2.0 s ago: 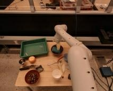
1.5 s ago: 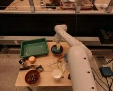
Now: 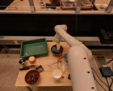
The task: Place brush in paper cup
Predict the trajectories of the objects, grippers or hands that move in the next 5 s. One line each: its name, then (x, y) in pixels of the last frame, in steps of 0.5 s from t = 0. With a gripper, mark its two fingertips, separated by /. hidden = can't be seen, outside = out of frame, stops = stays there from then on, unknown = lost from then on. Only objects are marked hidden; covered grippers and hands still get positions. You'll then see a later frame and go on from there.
robot's right gripper: (57, 49)/(53, 41) (57, 49)/(53, 41) (55, 48)/(51, 41) (43, 52)/(38, 45) (35, 59)/(28, 51) (35, 59)/(28, 52) (27, 61)/(23, 52) (22, 67)/(21, 57) (25, 71)/(25, 60) (24, 70)/(24, 60) (23, 68)/(23, 61)

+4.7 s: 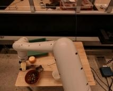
black-handled paint brush: (32, 68) (32, 68) (32, 68) (32, 68) (32, 68) (32, 68) (32, 68) (33, 66) (34, 61) (36, 62) (38, 63)
robot's right gripper: (23, 70)/(23, 59) (24, 69)/(24, 61) (24, 70)/(24, 62) (24, 69)/(23, 62) (24, 70)/(23, 63) (26, 72)/(25, 65) (26, 69)/(26, 68) (29, 63)/(29, 63) (30, 58)/(30, 57) (32, 53)/(32, 53) (32, 52)/(32, 52)

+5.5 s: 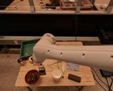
black-handled paint brush: (40, 65) (40, 68) (39, 70) (40, 66) (42, 59) (46, 58) (51, 59) (53, 61) (56, 64) (57, 66) (58, 67)
robot's right gripper: (35, 60)/(35, 59) (37, 64)/(37, 63) (37, 64)/(37, 63) (37, 60)/(37, 59) (40, 50)/(40, 49) (45, 51)/(46, 51) (50, 52)/(50, 51) (53, 52)/(53, 52) (54, 56)/(55, 55) (57, 58)/(57, 57) (57, 59)/(57, 58)

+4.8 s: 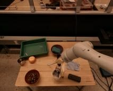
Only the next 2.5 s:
black-handled paint brush: (58, 66) (58, 67) (58, 68) (58, 69) (57, 70) (57, 70)
robot's right gripper: (57, 58)/(58, 58) (56, 60)/(57, 59) (57, 61)/(58, 60) (55, 63)/(56, 61) (54, 68)/(58, 59) (55, 68)/(58, 59)

